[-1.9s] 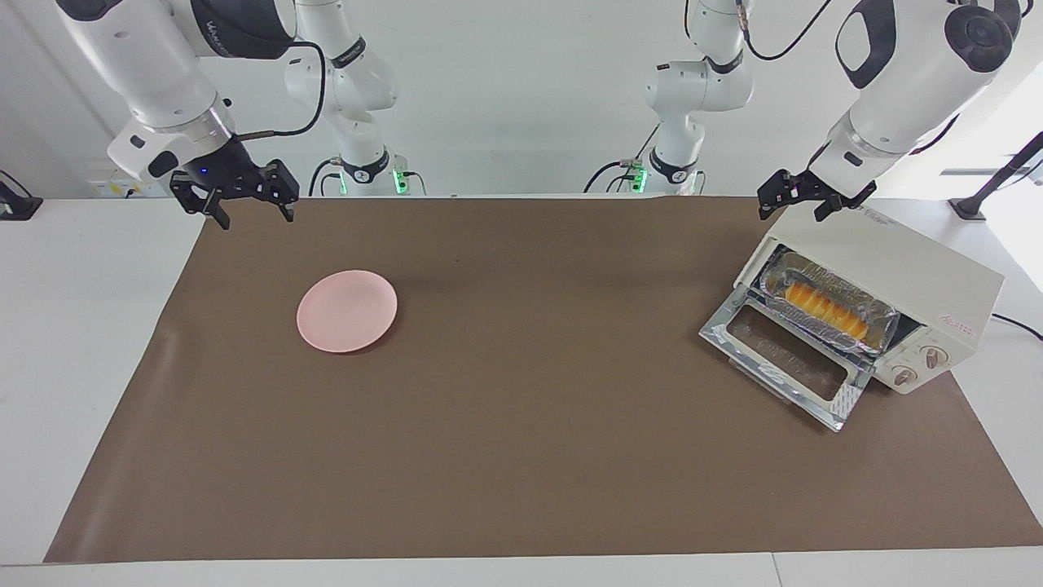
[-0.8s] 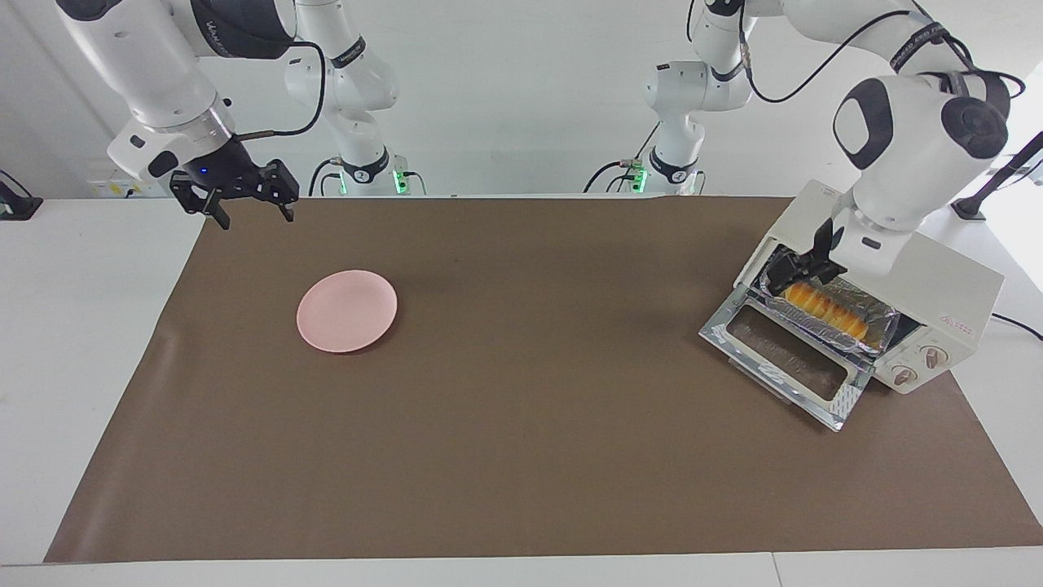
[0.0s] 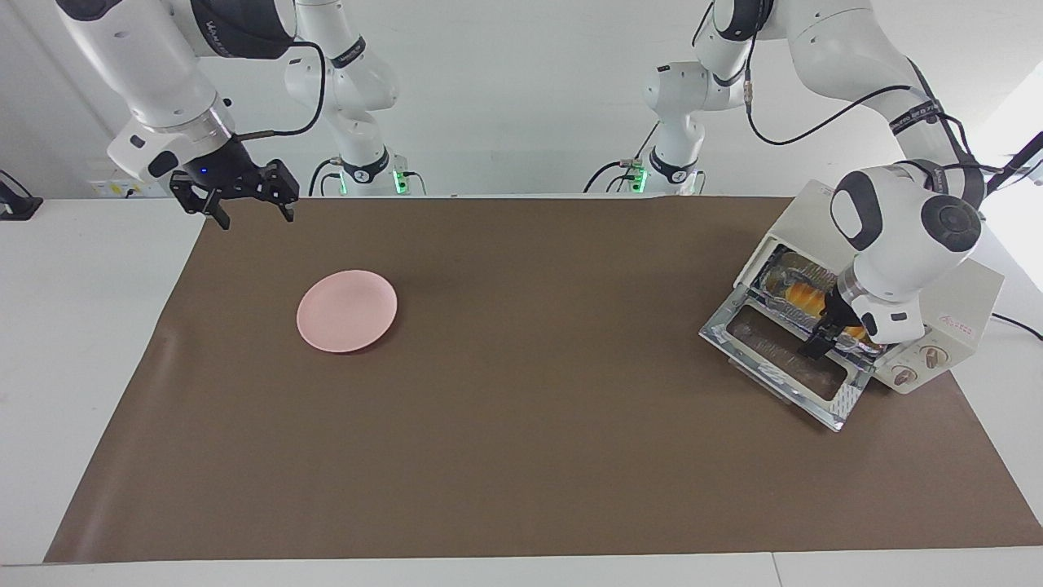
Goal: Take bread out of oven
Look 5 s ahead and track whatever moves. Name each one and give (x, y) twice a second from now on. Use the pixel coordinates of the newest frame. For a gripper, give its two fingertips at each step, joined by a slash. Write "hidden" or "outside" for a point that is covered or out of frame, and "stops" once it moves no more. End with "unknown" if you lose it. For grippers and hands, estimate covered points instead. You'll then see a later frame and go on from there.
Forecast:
foil tray: (828, 305) (820, 309) (741, 321) (646, 325) (574, 320) (560, 322) (556, 323) stops
yellow ridged bread loaf: (826, 310) (818, 314) (741, 328) (643, 336) (564, 331) (552, 333) stops
robot's left gripper: (808, 354)/(828, 318) (797, 345)/(806, 329) (784, 347)/(785, 346) (605, 329)/(606, 328) (530, 324)/(531, 324) (518, 325)/(536, 322) (631, 278)/(678, 265) (768, 212)/(814, 204) (755, 209)/(803, 205) stops
robot's right gripper: (229, 224)/(288, 217) (229, 224)/(288, 217) (229, 224)/(288, 217) (229, 224)/(288, 217) (235, 211)/(294, 204) (244, 209)/(303, 201) (295, 236)/(355, 227) (451, 310)/(502, 307) (489, 352)/(536, 351) (495, 357)/(538, 356) (516, 357)/(527, 357)

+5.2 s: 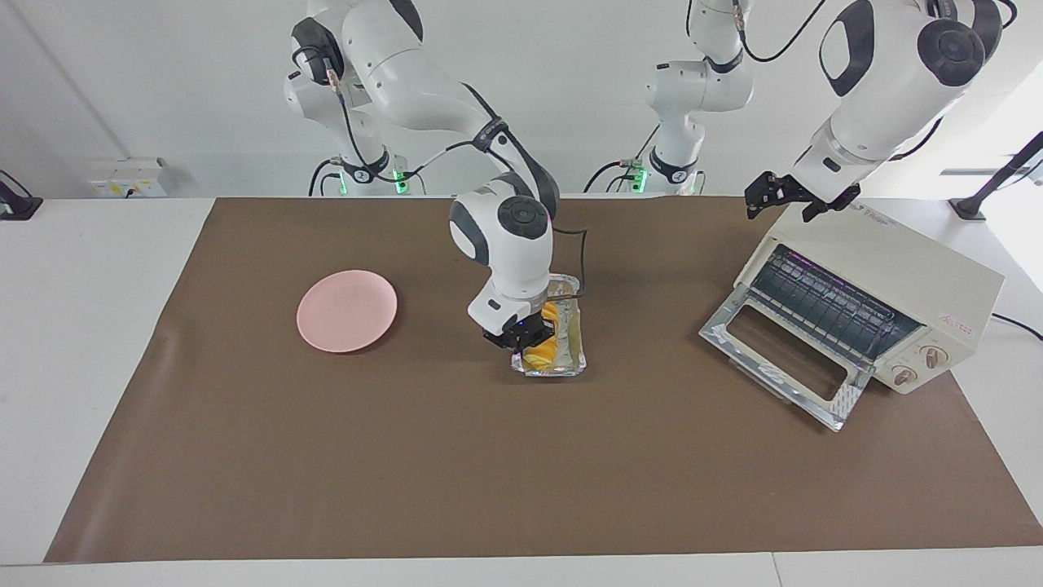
foil tray: (548, 326) (439, 359) (343, 403) (339, 417) (339, 417) (343, 414) (344, 413) (342, 408) (339, 397) (349, 417) (349, 417)
yellow ridged bread loaf: (541, 336) (436, 369) (343, 411) (339, 424) (339, 424) (341, 420) (336, 383) (340, 323) (357, 313) stops
robot's right gripper: (517, 356)/(517, 356) (394, 399)/(395, 399) (304, 444)/(305, 444) (295, 450)/(314, 448) (308, 430)/(362, 422) (330, 429)/(354, 425) (324, 402)/(332, 401) (335, 320)/(341, 320) (355, 319)/(360, 318) (349, 319)/(365, 317) (317, 295)/(366, 290)

